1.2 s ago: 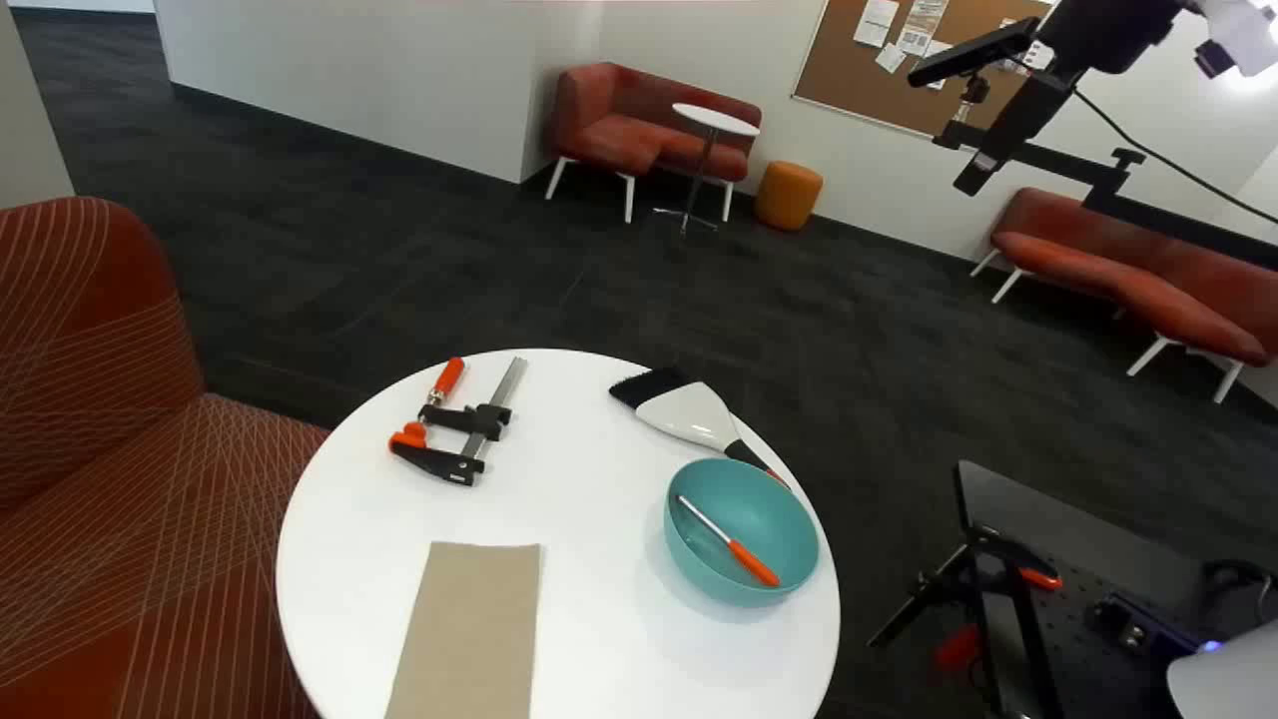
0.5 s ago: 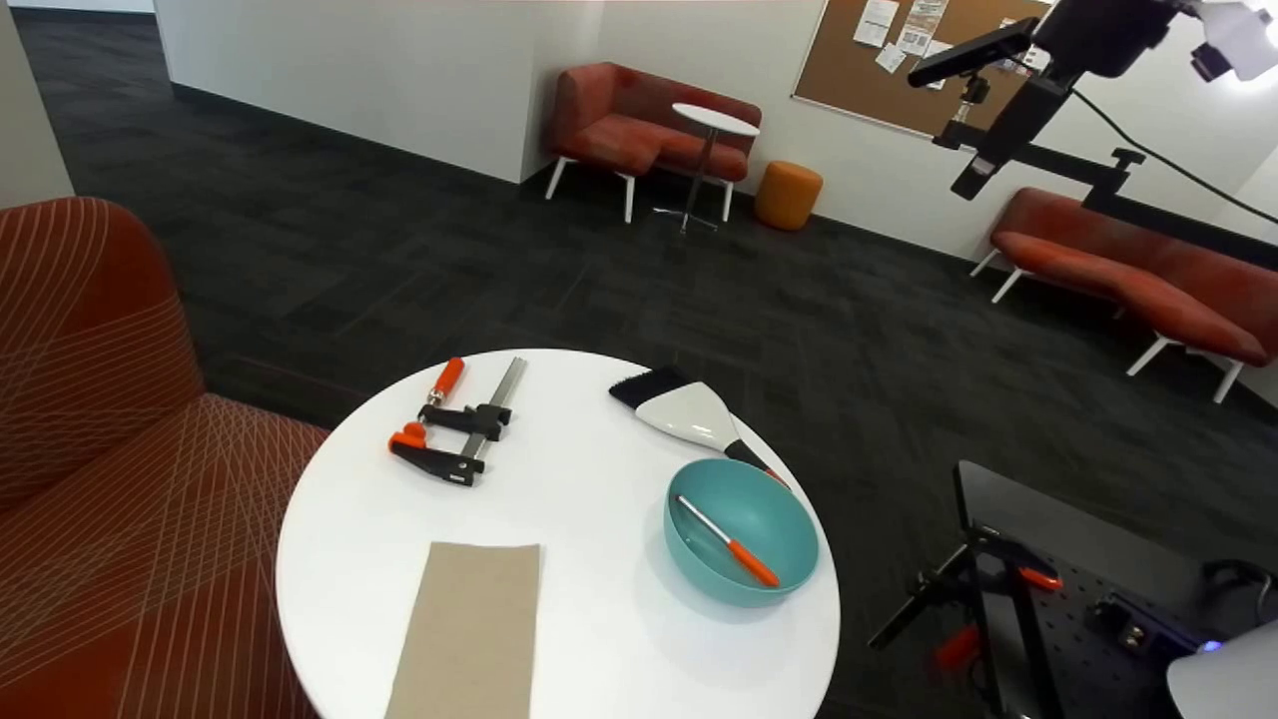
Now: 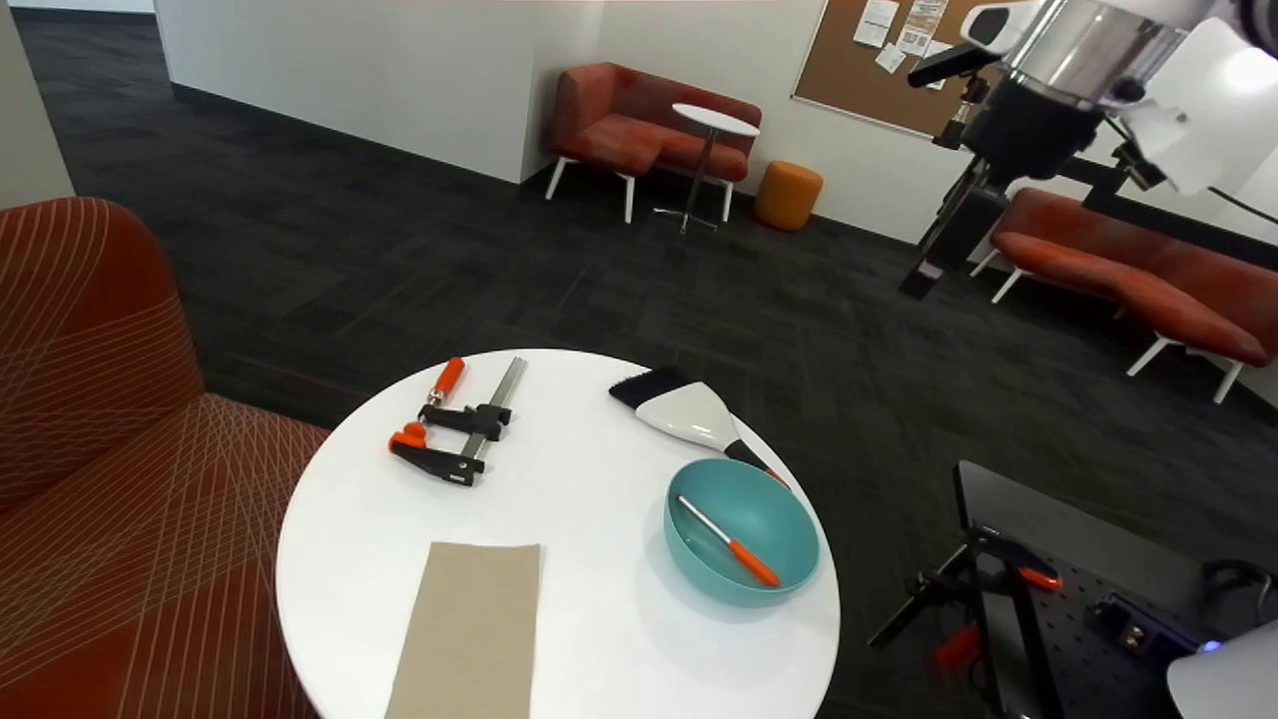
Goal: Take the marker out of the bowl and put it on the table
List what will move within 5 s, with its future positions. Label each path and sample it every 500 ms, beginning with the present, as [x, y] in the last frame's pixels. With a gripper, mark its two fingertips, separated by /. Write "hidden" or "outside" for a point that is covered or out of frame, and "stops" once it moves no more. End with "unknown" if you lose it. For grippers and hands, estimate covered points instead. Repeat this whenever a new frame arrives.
gray marker with orange cap: [729, 541] [729, 541] [729, 541] [729, 541] [729, 541] [729, 541] [729, 541] [729, 541] [733, 536] [742, 523] [738, 496]
gripper: [921, 254]/[909, 290] [849, 354]/[836, 399] [810, 400]/[795, 449] [810, 406]/[795, 457] [777, 439]/[763, 494] [752, 466]/[734, 521] [736, 484]/[716, 538] [725, 502]/[708, 547] [713, 520]/[708, 534] [712, 523]/[709, 531] [730, 485]/[728, 494]

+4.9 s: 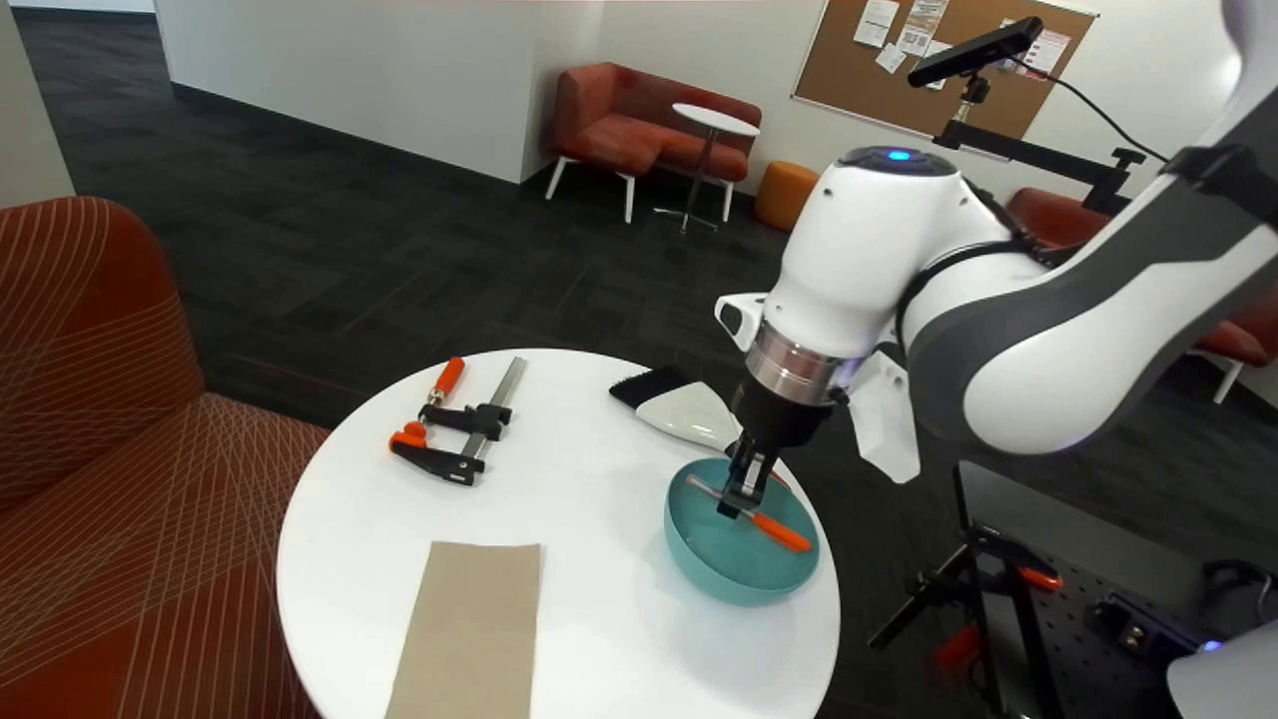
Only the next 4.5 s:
gray marker with orange cap: [749, 513] [708, 448] [667, 383] [631, 407] [595, 431] [580, 453] [574, 473] [573, 496] [576, 508] [579, 517]
gripper: [727, 501]/[725, 510] [709, 434]/[707, 443] [648, 370]/[644, 378] [610, 392]/[608, 402] [576, 427]/[577, 437] [560, 453]/[562, 462] [555, 472]/[558, 482] [555, 476]/[562, 498] [546, 448]/[565, 507] [536, 426]/[558, 495]

